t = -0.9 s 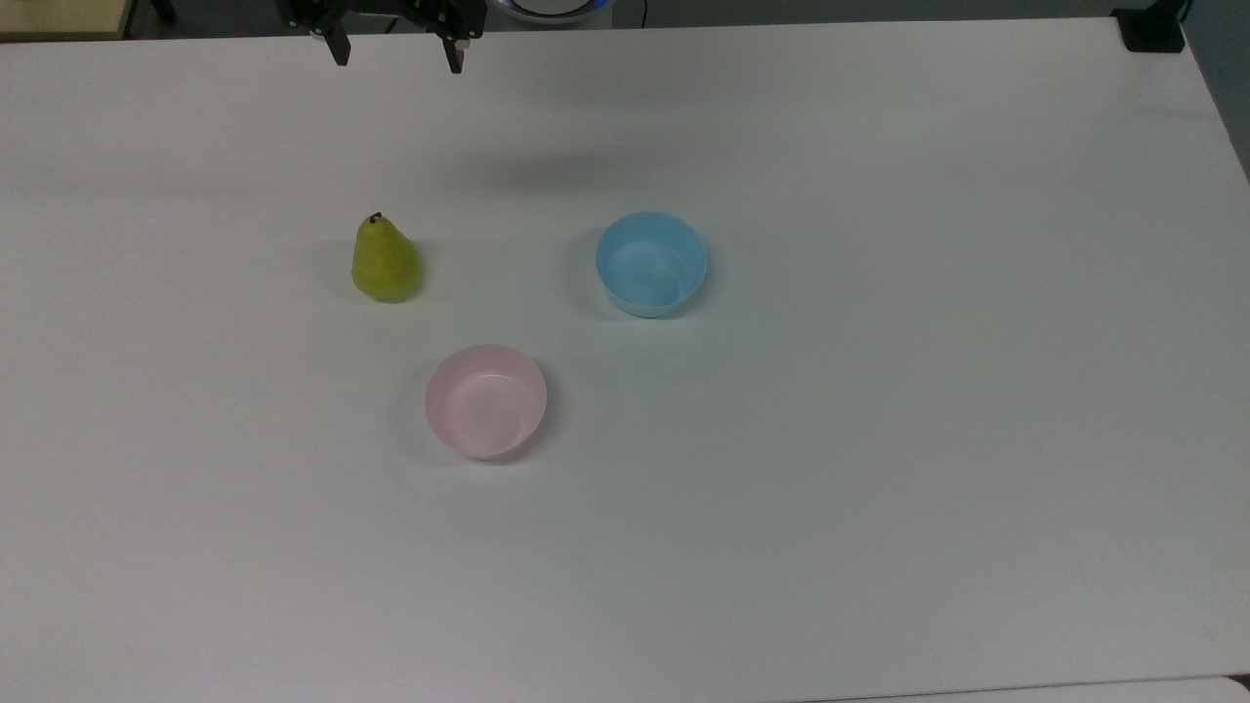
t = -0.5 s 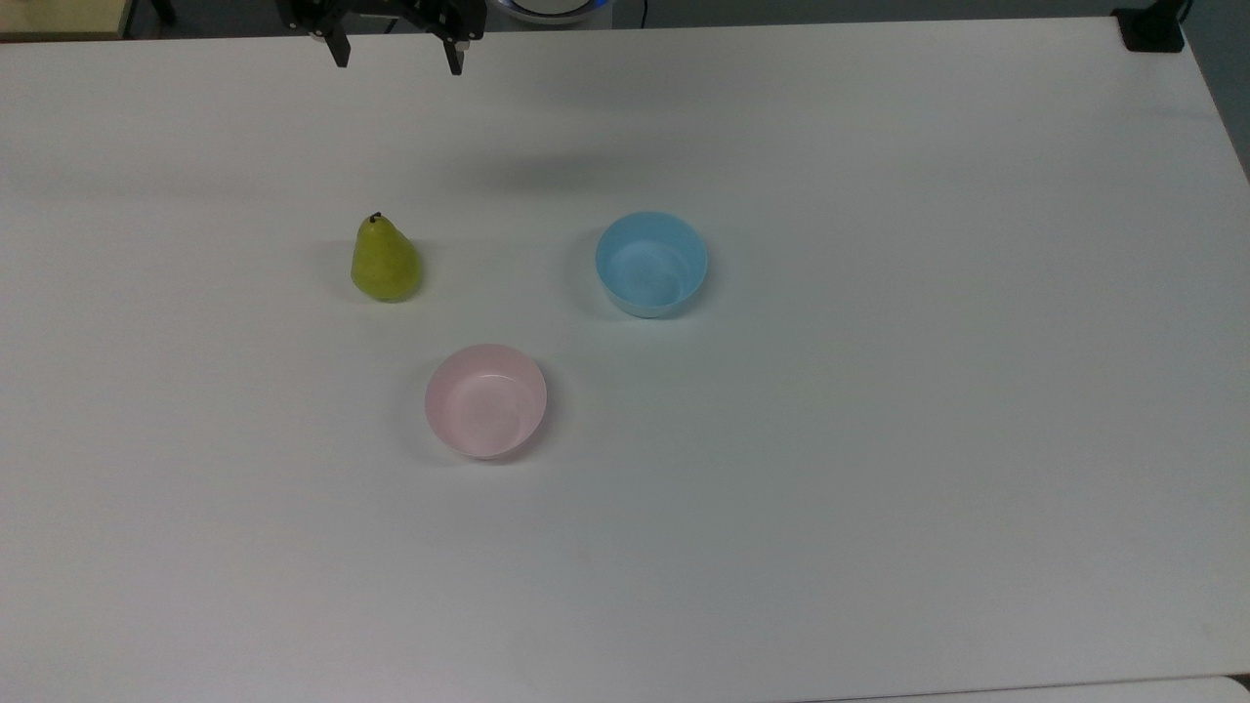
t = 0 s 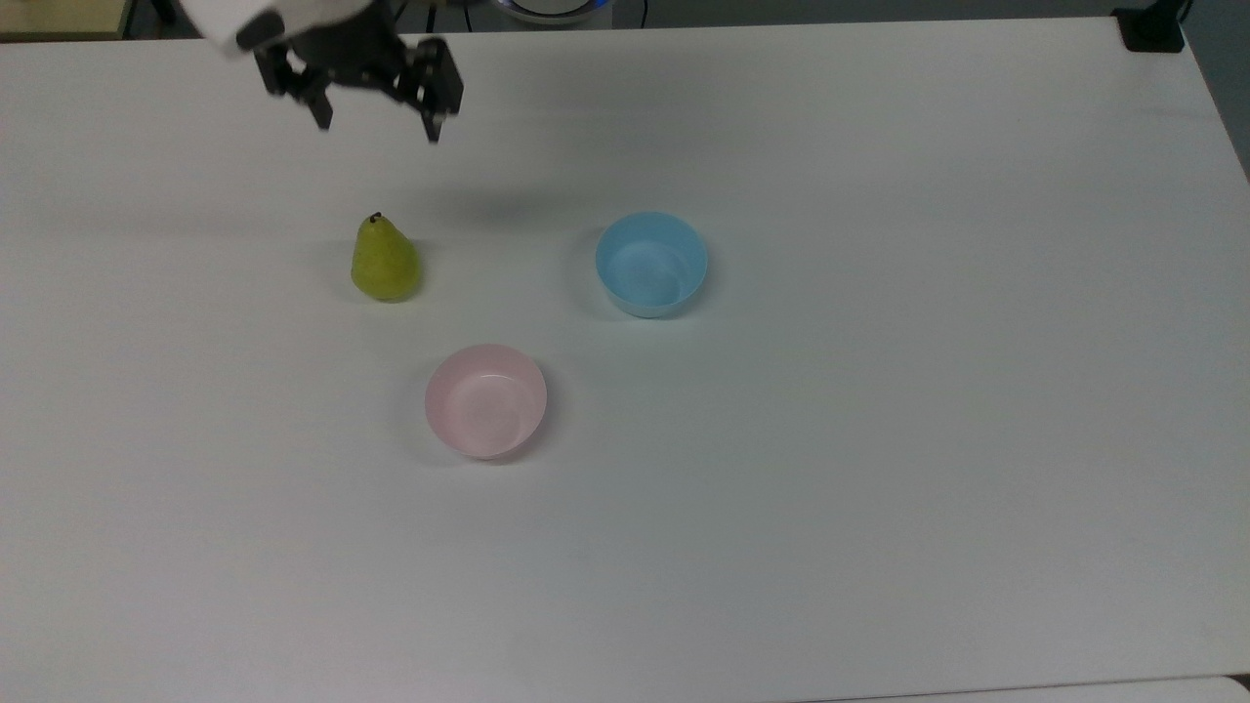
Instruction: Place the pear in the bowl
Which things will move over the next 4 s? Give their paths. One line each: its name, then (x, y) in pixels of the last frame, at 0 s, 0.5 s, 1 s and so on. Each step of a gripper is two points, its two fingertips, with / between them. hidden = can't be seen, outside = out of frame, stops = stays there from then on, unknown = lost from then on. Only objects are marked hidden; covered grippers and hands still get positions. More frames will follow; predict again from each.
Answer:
green pear: (387, 262) (387, 262) (387, 262) (379, 264) (386, 227) (447, 283) (474, 361) (476, 404) (475, 412)
gripper: (334, 125)/(432, 135) (322, 237)/(410, 249) (331, 254)/(414, 261) (351, 258)/(404, 261) (355, 218)/(413, 220) (414, 269)/(474, 269) (453, 371)/(509, 376) (436, 371)/(524, 380) (384, 266)/(484, 280)

